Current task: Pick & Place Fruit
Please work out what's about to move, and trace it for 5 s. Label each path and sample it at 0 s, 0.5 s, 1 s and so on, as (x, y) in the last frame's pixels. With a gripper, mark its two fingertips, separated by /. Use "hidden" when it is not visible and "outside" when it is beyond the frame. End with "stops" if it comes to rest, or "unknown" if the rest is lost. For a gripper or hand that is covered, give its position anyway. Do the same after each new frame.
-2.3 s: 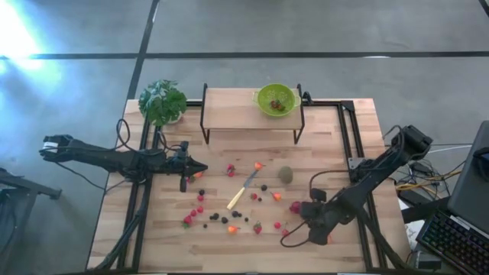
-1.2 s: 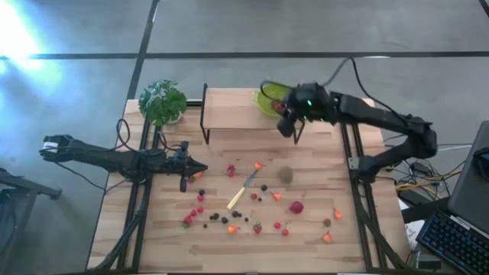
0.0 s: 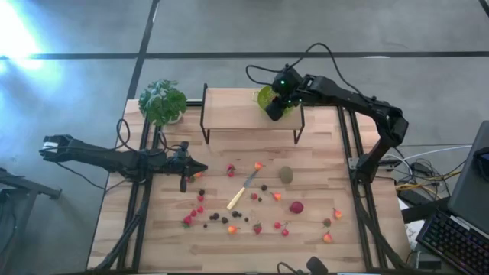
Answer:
robot's right gripper: (273, 103)/(276, 100) (273, 103)/(279, 97) (279, 118)/(283, 110) (302, 158)/(305, 151) (328, 190)/(334, 183) (339, 205)/(345, 200) (336, 210)/(343, 204) (335, 215)/(342, 209) (335, 217)/(342, 212) (334, 218)/(340, 213) (335, 217)/(339, 214)

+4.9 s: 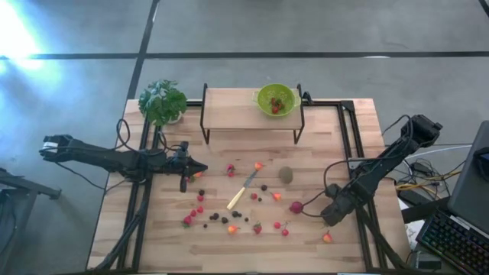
robot's right gripper: (335, 217)/(339, 214) (330, 213)/(333, 209) (315, 196)/(319, 192) (294, 166)/(298, 162) (280, 124)/(284, 120) (271, 98)/(275, 95) (275, 99)/(279, 96) (275, 99)/(282, 94) (284, 113)/(291, 106) (300, 125)/(305, 119) (312, 136)/(316, 131)

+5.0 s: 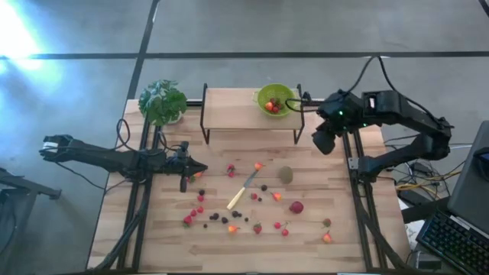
robot's right gripper: (312, 136)/(316, 131) (315, 166)/(318, 160) (325, 206)/(329, 199) (322, 227)/(323, 220) (324, 228)/(324, 221) (322, 233)/(322, 225) (322, 228)/(323, 225) (327, 219)/(327, 219) (319, 205)/(319, 205) (309, 190)/(309, 190) (299, 157)/(299, 157)

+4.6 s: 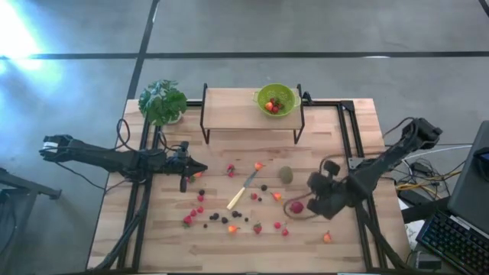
robot's right gripper: (308, 183)/(308, 183) (298, 150)/(298, 150) (289, 122)/(289, 122) (283, 106)/(283, 106) (281, 100)/(281, 100) (281, 101)/(281, 101) (283, 99)/(283, 99) (282, 100)/(285, 97) (279, 100)/(285, 94) (271, 111)/(275, 104) (288, 149)/(289, 145)

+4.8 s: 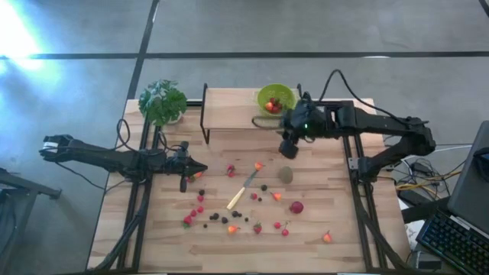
robot's right gripper: (278, 132)/(280, 127) (300, 176)/(301, 172) (324, 217)/(327, 210) (333, 233)/(339, 224) (331, 242)/(339, 231) (324, 243)/(331, 233) (322, 244)/(330, 234) (323, 244)/(329, 236) (326, 242)/(328, 238) (325, 238)/(328, 233) (324, 214)/(327, 209)

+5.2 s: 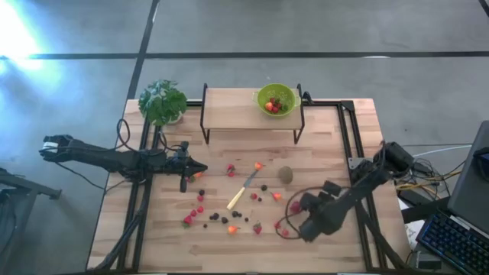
orange-red cherry: hidden hidden (280, 137) (284, 105) (282, 101) (283, 100) (285, 100) (287, 101) (287, 102) stops
robot's right gripper: (317, 205)/(320, 200) (299, 175)/(301, 170) (277, 136)/(279, 131) (280, 104)/(283, 101) (278, 101)/(281, 98) (278, 102)/(281, 99) (281, 103)/(284, 100) (283, 102)/(287, 99) (284, 102)/(289, 98) (279, 102)/(285, 96) (273, 133)/(275, 125)

